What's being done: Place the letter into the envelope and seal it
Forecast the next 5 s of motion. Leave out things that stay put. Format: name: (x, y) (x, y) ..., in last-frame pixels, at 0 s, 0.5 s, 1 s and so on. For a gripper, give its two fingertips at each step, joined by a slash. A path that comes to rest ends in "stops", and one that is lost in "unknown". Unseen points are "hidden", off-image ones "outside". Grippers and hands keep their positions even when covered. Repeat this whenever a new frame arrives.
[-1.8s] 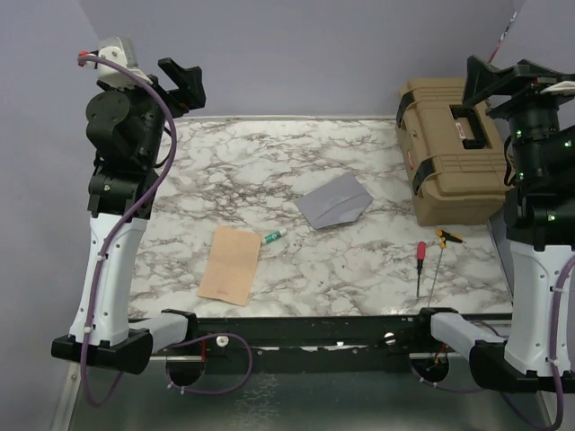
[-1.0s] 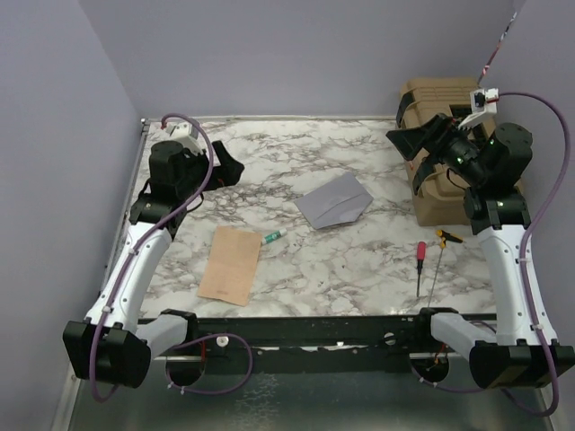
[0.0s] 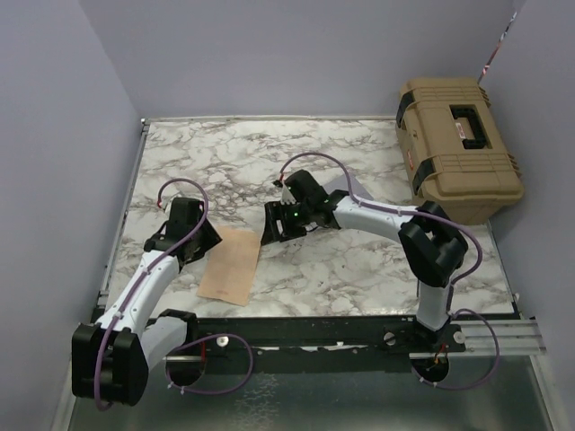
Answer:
tan paper letter: (230, 265) (230, 265) (230, 265) (242, 232) (265, 186) (285, 162) (292, 162) (289, 153) (286, 153) (274, 159) (270, 155)
robot's left gripper: (209, 245)/(219, 238) (212, 253)/(218, 248) (213, 251)/(219, 247) (203, 219)/(228, 205) (231, 166)/(255, 169) (253, 156)/(263, 163) (261, 158)/(268, 165) (270, 164)/(271, 165) (269, 157)/(269, 157) (268, 144)/(268, 144) (259, 137)/(259, 137)
robot's right gripper: (263, 241)/(279, 239) (257, 241)/(267, 240) (253, 239)/(257, 239) (253, 205)/(254, 205) (293, 135)/(293, 135) (302, 137)/(302, 137) (304, 125)/(304, 125) (304, 112)/(305, 112) (303, 136)/(313, 119) (309, 146)/(323, 132) (289, 147)/(299, 150)

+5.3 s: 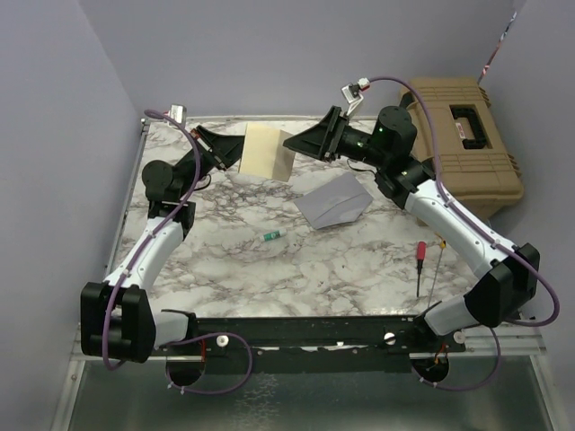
tan paper letter: (268, 153) (263, 153) (257, 153) (252, 153) (250, 153) (248, 153) (251, 154) (275, 150) (282, 131) (270, 124) (270, 120)
robot's left gripper: (256, 136)/(256, 136) (254, 134)/(254, 134) (253, 138)/(253, 138) (252, 139)/(252, 139) (252, 139)/(252, 139) (253, 141)/(253, 141) (255, 142)/(255, 142) (250, 157)/(258, 156) (250, 153)/(257, 150) (262, 144)/(263, 139) (264, 138)/(264, 134)
robot's right gripper: (284, 143)/(288, 146) (272, 150)/(277, 154) (267, 149)/(269, 151) (264, 158)/(267, 162) (260, 150)/(262, 154) (258, 155)/(259, 156) (260, 156)/(260, 156) (285, 149)/(285, 149) (291, 133)/(291, 133) (279, 127)/(279, 127) (280, 124)/(280, 124)

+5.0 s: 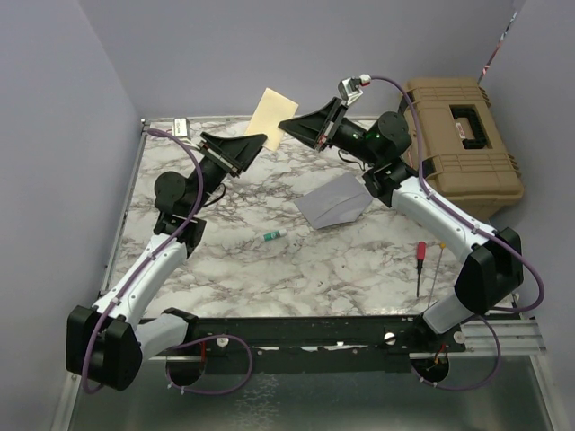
tan paper letter: (270, 119) (271, 121) (274, 120) (277, 120) (281, 109) (285, 111) (288, 125) (298, 161) (310, 199) (313, 202) (340, 192)
robot's left gripper: (264, 138)/(264, 134) (264, 135)/(264, 135) (265, 138)/(265, 138) (268, 137)/(269, 137) (275, 131)/(277, 130) (279, 126)/(279, 125) (280, 128)/(280, 128) (296, 180)/(296, 180) (299, 202)/(299, 202) (298, 205)/(298, 208) (276, 185)/(296, 190)
robot's right gripper: (280, 124)/(280, 124) (280, 126)/(280, 126) (283, 121)/(284, 123) (293, 118)/(293, 118) (300, 101)/(300, 101) (300, 103)/(300, 103) (302, 117)/(302, 120) (312, 162)/(326, 145) (313, 206)/(317, 182) (310, 204)/(310, 204) (345, 186)/(345, 186)

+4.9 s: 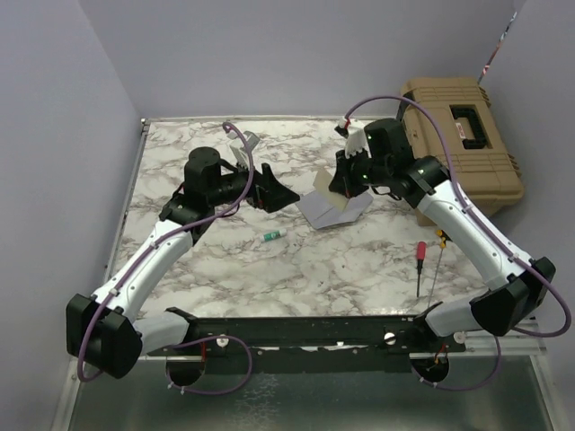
tan paper letter: (332, 189) (375, 207) (373, 215) (357, 210) (343, 189) (344, 178) (327, 191) (323, 196) (315, 199) stops
grey envelope: (334, 201) (334, 201) (334, 201) (326, 200) (308, 198) stops
robot's left gripper: (283, 187)/(299, 196) (274, 186)/(296, 183) (293, 186)/(314, 184) (295, 191)/(314, 192) (277, 210)/(295, 211) (274, 202)/(293, 200) (273, 207)/(290, 204) (276, 209)/(289, 207) (281, 208)/(292, 205) stops
robot's right gripper: (331, 187)/(331, 187) (378, 202)/(378, 202) (377, 210)/(377, 210) (355, 202)/(356, 202) (341, 190)/(341, 190) (338, 171)/(338, 171) (325, 190)/(325, 190) (324, 196)/(324, 196) (314, 200)/(314, 200) (310, 198)/(314, 199) (311, 200)/(325, 205)

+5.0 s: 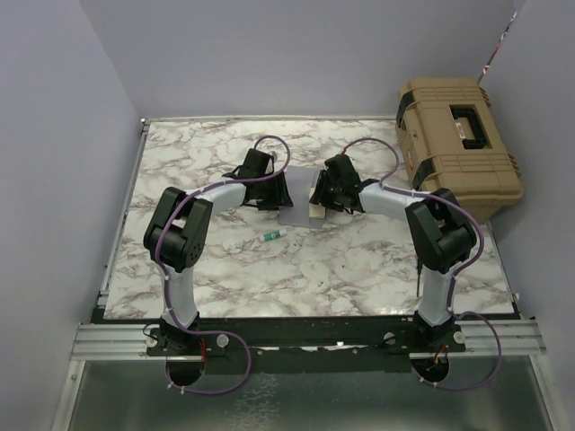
robot's left gripper: (280, 207)/(292, 205) (277, 207)/(295, 203) (278, 199)/(286, 197) (279, 199)/(285, 198) (279, 199)/(285, 198) (279, 198)/(288, 196) (275, 194)/(288, 192) (278, 192)/(287, 190) (279, 190)/(287, 188) (264, 205)/(282, 204) (263, 225)/(279, 230)
robot's right gripper: (311, 200)/(325, 205) (315, 204)/(326, 207) (318, 206)/(322, 207) (309, 201)/(312, 202) (300, 198)/(305, 200) (302, 194)/(310, 198) (304, 187)/(311, 190) (299, 188)/(306, 190) (299, 187)/(305, 189) (310, 187)/(318, 190) (313, 199)/(320, 202)

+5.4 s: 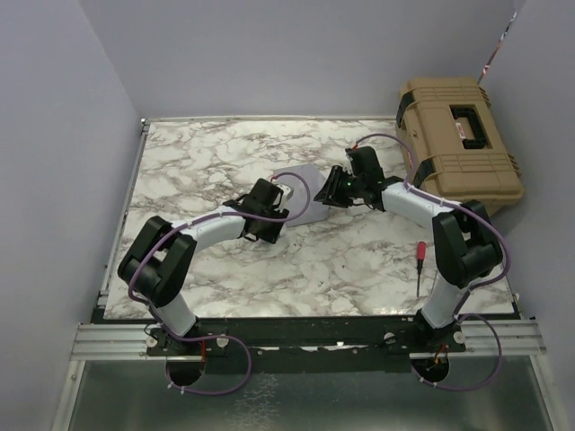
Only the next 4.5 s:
green and white glue stick: (273, 235) hidden hidden hidden hidden (288, 215) (288, 214) hidden hidden hidden
robot's left gripper: (268, 232)/(278, 237) (274, 234)/(275, 235) (284, 229)/(284, 229) (288, 224)/(289, 224) (290, 223)/(290, 223) (289, 222)/(290, 223) (284, 219)/(292, 224) (287, 221)/(289, 223) stops
robot's right gripper: (315, 199)/(323, 202) (315, 203)/(327, 207) (304, 210)/(314, 214) (294, 213)/(304, 219) (291, 213)/(297, 217) (291, 212)/(293, 213) stops

